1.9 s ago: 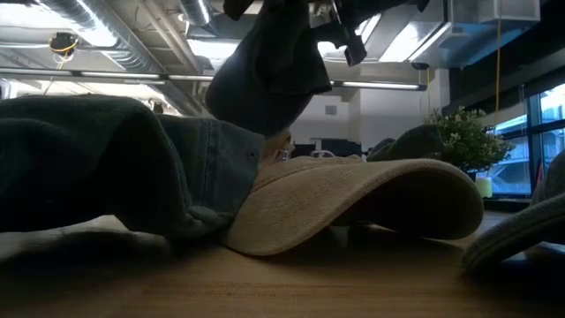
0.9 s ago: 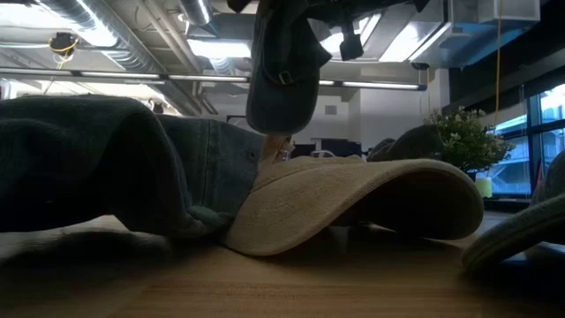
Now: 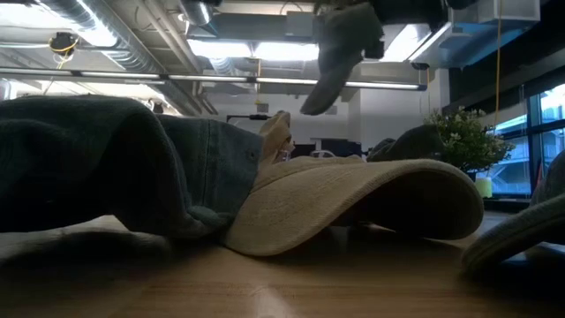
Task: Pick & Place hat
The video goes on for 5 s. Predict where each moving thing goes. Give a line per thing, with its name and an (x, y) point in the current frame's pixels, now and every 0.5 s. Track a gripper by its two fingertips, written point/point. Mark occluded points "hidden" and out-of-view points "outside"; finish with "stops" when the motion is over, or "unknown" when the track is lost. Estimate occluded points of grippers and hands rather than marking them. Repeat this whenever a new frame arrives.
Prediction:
olive green baseball cap: (339, 52) (377, 106) (388, 141) (391, 147) stops
robot's left gripper: (220, 6)/(222, 2) (218, 35)/(221, 32) (220, 35)/(224, 32) (220, 35)/(224, 32) (220, 35)/(224, 32) (223, 31)/(223, 24) (197, 47)/(191, 36) (144, 107)/(134, 88) (59, 117)/(61, 95) (95, 77)/(101, 37) (61, 79)/(62, 55)
robot's right gripper: (335, 10)/(335, 11) (359, 64)/(359, 65) (365, 103)/(365, 103) (365, 103)/(368, 108) (364, 77)/(372, 86) (344, 14)/(347, 28) (329, 34)/(328, 55) (321, 33)/(320, 58) (321, 33)/(320, 58) (321, 33)/(320, 58) (314, 24)/(313, 49)

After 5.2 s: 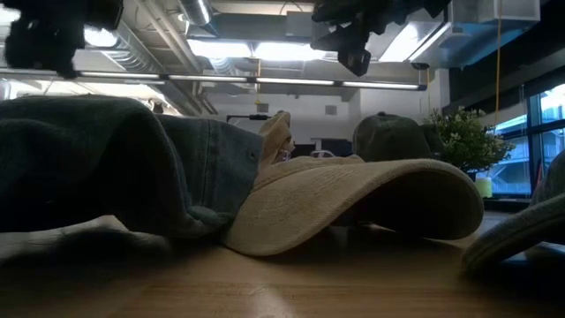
dark green baseball cap: (122, 166) (122, 166) (126, 169) (130, 172) (150, 176) (181, 153) hidden hidden hidden hidden hidden
tan baseball cap: (351, 203) (351, 203) (357, 204) (363, 206) (379, 208) (393, 211) (397, 212) stops
grey-green baseball cap: (530, 221) (530, 221) (530, 221) (530, 221) (530, 221) (539, 234) (544, 240) stops
robot's left gripper: (71, 80)/(79, 52) (44, 157)/(69, 129) (10, 190)/(42, 157) (6, 189)/(38, 153) (18, 190)/(43, 155) (70, 141)/(71, 139) (168, 6)/(168, 6) outside outside outside outside
robot's right gripper: (314, 23)/(313, 48) (314, 23)/(313, 48) (314, 24)/(313, 49) (314, 23)/(313, 49) (315, 24)/(314, 49) (315, 25)/(314, 50) outside/(313, 27) outside outside outside outside

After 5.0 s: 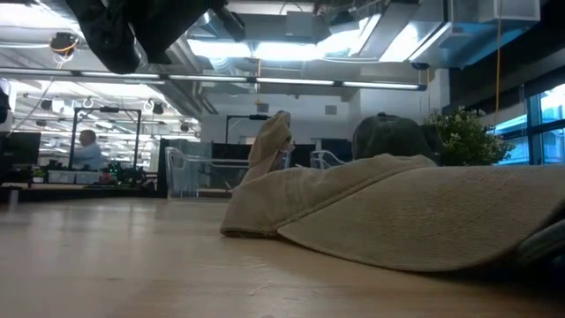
dark green baseball cap: hidden hidden hidden hidden hidden (360, 16) (362, 49) (365, 101) (368, 130) (369, 136) (365, 143)
robot's left gripper: outside outside outside outside outside outside (247, 11)/outside outside (251, 2)/outside stops
robot's right gripper: outside outside outside outside outside outside outside/(347, 1) (346, 63)/(346, 64) (362, 95)/(362, 96) (360, 103)/(361, 104) (361, 102)/(365, 107)

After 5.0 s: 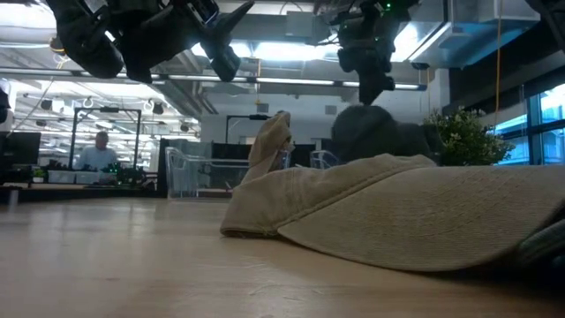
faded green baseball cap: hidden hidden hidden hidden hidden hidden hidden hidden (31, 117) (160, 103) (263, 92)
tan baseball cap: (397, 212) (397, 212) (397, 212) (397, 212) (397, 212) (397, 212) (397, 212) (397, 212) (398, 211) (404, 206) (409, 201)
robot's left gripper: (251, 2)/outside (251, 5)/outside (238, 4)/outside (150, 4)/outside outside outside outside outside (72, 56)/(72, 56) outside (261, 2)/(261, 1)
robot's right gripper: (361, 102)/(365, 107) (386, 93)/(393, 94) (365, 9)/(368, 25) (354, 7)/(353, 26) (338, 9)/(338, 26) (337, 9)/(338, 27) (336, 8)/(337, 26) (335, 8)/(337, 26) (335, 7)/(336, 26) (334, 6)/(336, 25) outside

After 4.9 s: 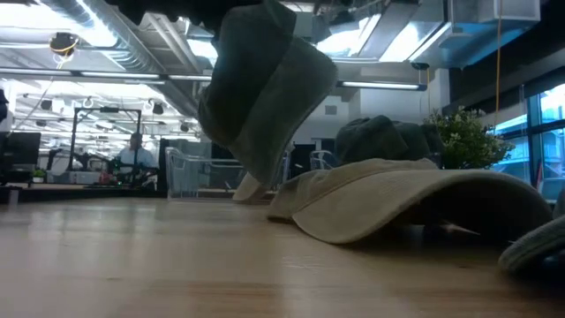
faded green baseball cap: (263, 92) (263, 92) (264, 78) (281, 72) (288, 52) (261, 13) (255, 9) (249, 5) (249, 8) (249, 10) (247, 5)
robot's left gripper: (261, 2)/(261, 2) (261, 0)/(261, 0) outside outside outside outside outside outside outside outside outside
robot's right gripper: outside outside/(277, 22) outside/(276, 2) (287, 3)/(286, 5) outside outside outside outside outside outside outside

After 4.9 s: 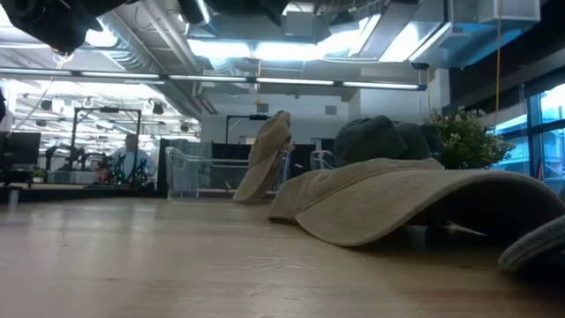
faded green baseball cap: (247, 5) hidden hidden hidden hidden hidden hidden hidden hidden (360, 16) (358, 31)

